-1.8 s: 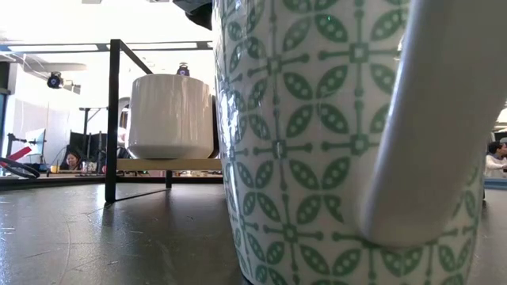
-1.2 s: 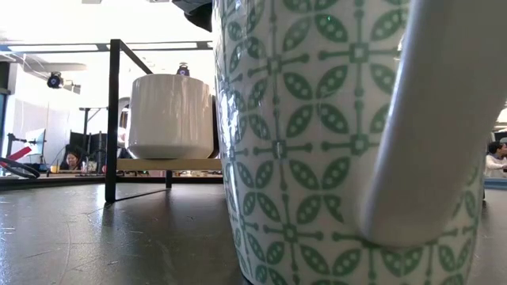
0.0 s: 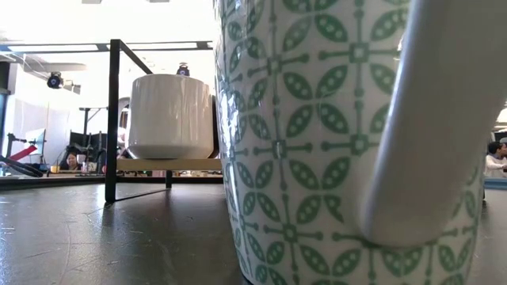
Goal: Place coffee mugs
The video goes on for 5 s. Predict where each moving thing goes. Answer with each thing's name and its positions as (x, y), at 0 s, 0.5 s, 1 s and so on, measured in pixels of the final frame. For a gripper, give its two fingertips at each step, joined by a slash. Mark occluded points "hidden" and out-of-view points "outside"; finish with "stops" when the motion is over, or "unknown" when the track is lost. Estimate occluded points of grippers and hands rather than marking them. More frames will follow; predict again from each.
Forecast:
green patterned mug: (360, 127) (360, 127) (369, 129) (386, 132) (390, 133) (393, 121) (396, 94) (352, 62) (320, 65) (332, 103) (334, 96)
right gripper: outside outside outside outside outside outside outside outside (309, 32)/(303, 35) (318, 82)/(310, 84) (319, 76)/(312, 79)

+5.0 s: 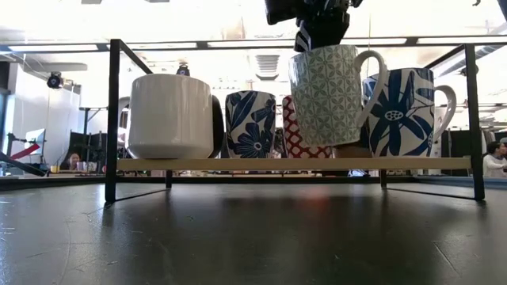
green patterned mug: (334, 96) (338, 97) (341, 103) (340, 108) (339, 107) (339, 107) (339, 107) (338, 108) stops
right gripper: (319, 76)/(312, 79) (328, 77)/(321, 80) (332, 83)/(325, 86) (331, 87)/(324, 89) (330, 82)/(321, 82) (329, 76)/(322, 74) (328, 69)/(323, 65) (330, 71)/(326, 64) (334, 78)/(330, 69) (332, 72)/(327, 65) (329, 64)/(324, 59)

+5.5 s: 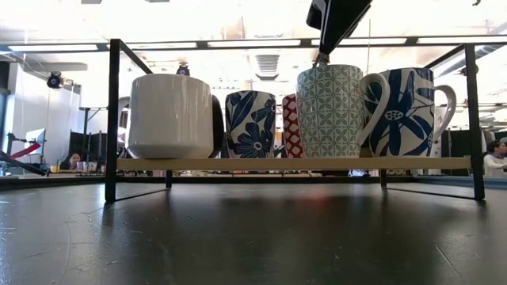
green patterned mug: (337, 111) (337, 111) (337, 111) (337, 111) (337, 111) (337, 111) (337, 111) (337, 111) (353, 112) stops
white mug with lettering: hidden hidden hidden hidden hidden hidden hidden hidden (46, 51) (109, 43) (180, 45)
plain white mug: (169, 116) (169, 116) (169, 116) (169, 116) (169, 116) (169, 116) (169, 116) (169, 116) (187, 116) stops
left gripper: outside outside outside outside outside outside outside outside (52, 17)/(65, 21) (114, 11)/(125, 15) (185, 16)/(194, 21)
right gripper: (326, 55)/(320, 53) (326, 57)/(321, 54) (325, 56)/(319, 53) (325, 56)/(319, 53) (326, 56)/(319, 53) (326, 56)/(319, 53) (336, 56)/(329, 52) (361, 63)/(354, 61) (387, 62)/(379, 60) (422, 54)/(413, 52) (447, 47)/(438, 46)

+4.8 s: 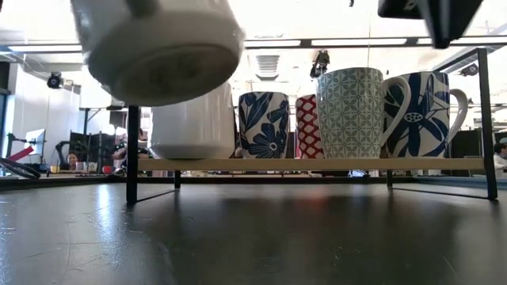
white mug with lettering: (156, 36) (217, 59) (256, 85) (262, 106) (265, 112) (269, 117) stops
plain white mug: (191, 116) (187, 117) (180, 118) (174, 118) stops
left gripper: (160, 6)/(170, 11) (223, 32)/(231, 35) (263, 61)/(269, 64) (265, 85)/(272, 86) (267, 89)/(273, 90) (266, 92)/(277, 92) (286, 63)/(294, 60) (236, 21)/(241, 18) (144, 47)/(149, 45) (109, 82)/(114, 80) (117, 102)/(122, 100)
right gripper: (444, 48)/(435, 47) (452, 46)/(442, 45) (454, 46)/(443, 45) (449, 49)/(438, 47) (445, 50)/(435, 48) (442, 51)/(433, 49) (442, 51)/(433, 49) (430, 52)/(421, 51) (406, 53)/(397, 52) (391, 54)/(383, 52) (386, 53)/(378, 51)

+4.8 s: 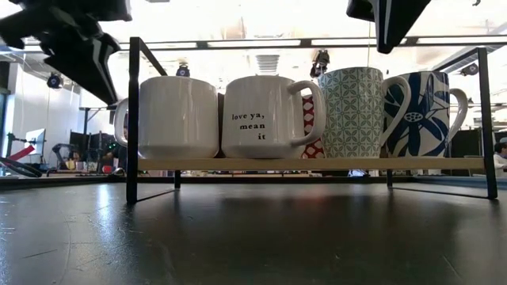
white mug with lettering: (269, 117) (269, 117) (270, 117) (272, 117) (278, 117) stops
plain white mug: (174, 118) (174, 118) (175, 118) (179, 118) (186, 118) stops
left gripper: (111, 105)/(116, 103) (125, 98)/(130, 96) (136, 93)/(142, 89) (136, 113)/(143, 108) (141, 113)/(148, 109) (130, 91)/(137, 87) (109, 60)/(115, 56) (105, 51)/(109, 46) (108, 66)/(113, 61) (109, 89)/(114, 84) (109, 101)/(114, 96)
right gripper: (387, 54)/(379, 51) (384, 52)/(376, 50) (381, 53)/(373, 51) (373, 56)/(365, 54) (370, 57)/(363, 55) (368, 59)/(361, 56) (368, 67)/(363, 64) outside outside outside outside

